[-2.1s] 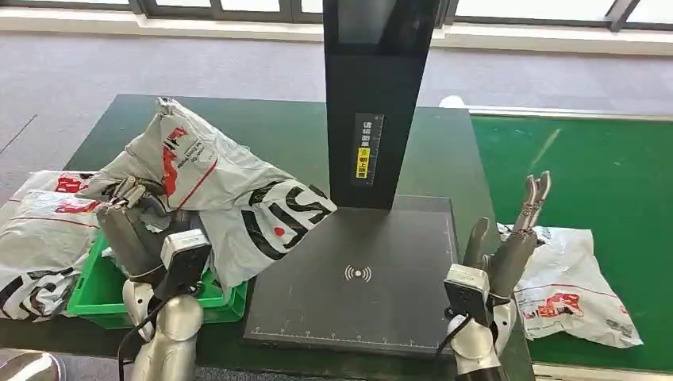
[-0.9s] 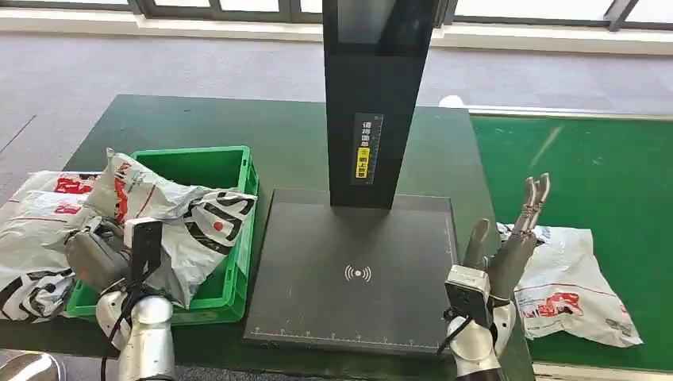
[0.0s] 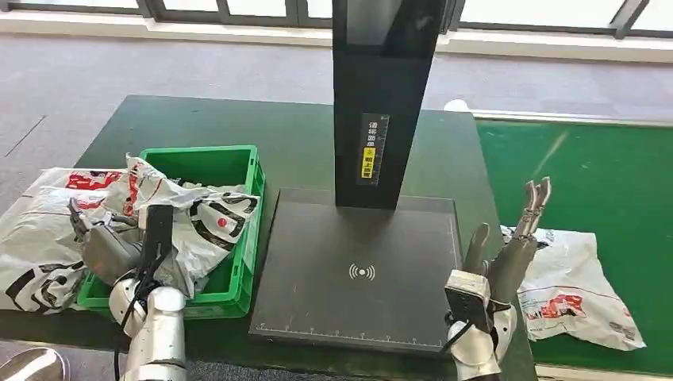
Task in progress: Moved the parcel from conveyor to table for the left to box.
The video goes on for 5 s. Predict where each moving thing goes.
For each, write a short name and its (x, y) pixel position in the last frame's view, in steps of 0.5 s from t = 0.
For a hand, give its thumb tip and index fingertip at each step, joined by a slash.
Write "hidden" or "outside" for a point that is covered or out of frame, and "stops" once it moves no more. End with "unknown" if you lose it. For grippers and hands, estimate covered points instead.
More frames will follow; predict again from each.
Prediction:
white printed plastic parcel: (165, 225) (170, 219) (145, 197) (131, 195) (135, 201) (147, 224) stops
left robot hand: (135, 222)/(75, 202) (135, 218)/(73, 198) (97, 203)/(29, 183) (80, 192)/(12, 176) (88, 195)/(20, 177) (132, 211)/(66, 183) (175, 212)/(123, 186) (184, 208)/(129, 180) (189, 206)/(131, 176) stops
right robot hand: (485, 225)/(531, 183) (485, 227)/(530, 186) (483, 227)/(529, 186) (486, 229)/(531, 188) (486, 230)/(532, 189) (489, 232)/(536, 191) (495, 233)/(541, 194) (517, 240)/(562, 203) (538, 257)/(581, 223) (546, 274)/(588, 243) (544, 274)/(587, 245)

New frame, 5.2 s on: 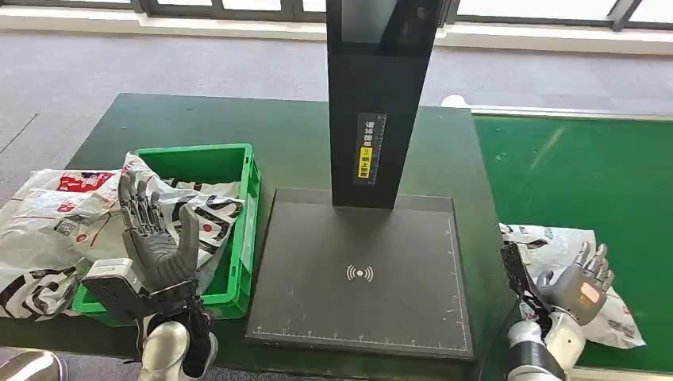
white printed plastic parcel: (569, 287) (578, 296) (568, 298) (576, 263) (591, 230) (504, 229) (409, 242) (385, 256) (380, 252) (372, 260) (372, 260)
left robot hand: (186, 207)/(126, 175) (192, 213)/(133, 175) (189, 213)/(128, 177) (180, 217)/(117, 179) (176, 218)/(112, 181) (176, 218)/(112, 182) (179, 218)/(117, 182) (183, 218)/(123, 183) (190, 217)/(131, 180) (195, 214)/(136, 177) (196, 212)/(138, 176)
right robot hand: (544, 275)/(586, 245) (546, 300)/(575, 286) (539, 298)/(569, 283) (542, 272)/(576, 252) (555, 260)/(589, 240) (491, 256)/(511, 236) (411, 254)/(424, 231) (387, 264)/(397, 241) (382, 255)/(404, 209) (401, 242)/(413, 198) (416, 241)/(433, 195)

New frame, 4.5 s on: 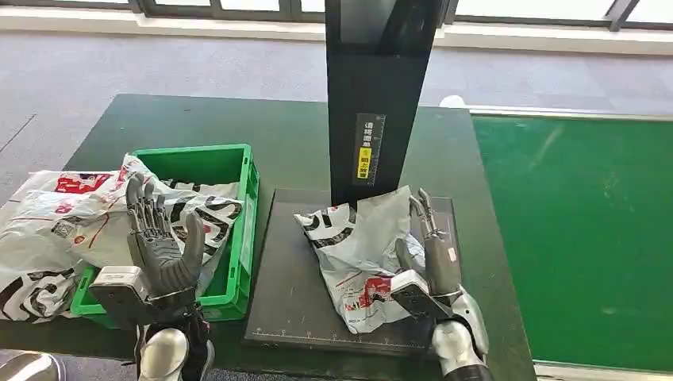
white printed plastic parcel: (372, 260) (372, 260) (372, 260) (373, 260) (375, 261) (380, 263) (390, 267) (392, 269) (391, 269) (386, 271) (375, 266)
left robot hand: (195, 214)/(136, 177) (196, 212)/(138, 176) (212, 212)/(157, 169) (254, 223)/(211, 176) (302, 238)/(272, 187) (342, 250)/(326, 201) (370, 258)/(369, 219) (376, 259)/(374, 224) (377, 260)/(375, 227) (379, 264)/(373, 235) (365, 261)/(350, 239)
right robot hand: (401, 242)/(413, 198) (416, 241)/(433, 195) (439, 238)/(467, 191) (455, 228)/(497, 187) (470, 217)/(526, 183) (482, 210)/(545, 181) (490, 209)/(548, 180) (490, 209)/(548, 180) (491, 209)/(548, 180) (492, 209)/(551, 180) (496, 210)/(555, 180)

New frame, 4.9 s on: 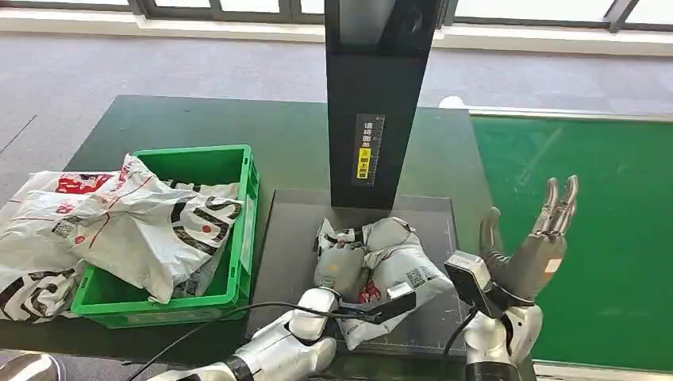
white printed plastic parcel: (380, 277) (356, 220) (285, 174) (209, 156) (172, 174) (181, 208) (184, 213) (182, 203) (191, 204) (198, 208) (198, 208)
left robot hand: (372, 268)/(359, 246) (337, 231)/(318, 210) (264, 202)/(234, 188) (197, 192)/(159, 184) (165, 206)/(127, 195) (176, 231)/(146, 219) (182, 237)/(152, 225) (172, 222)/(130, 209) (147, 204)/(92, 187) (138, 195)/(80, 173) (143, 192)/(90, 162)
right robot hand: (494, 209)/(553, 180) (501, 210)/(562, 181) (510, 210)/(575, 182) (521, 210)/(588, 184) (531, 214)/(603, 189) (541, 218)/(613, 194) (542, 219)/(615, 195) (543, 220)/(614, 197) (540, 224)/(610, 200) (525, 224)/(592, 200) (504, 222)/(569, 197)

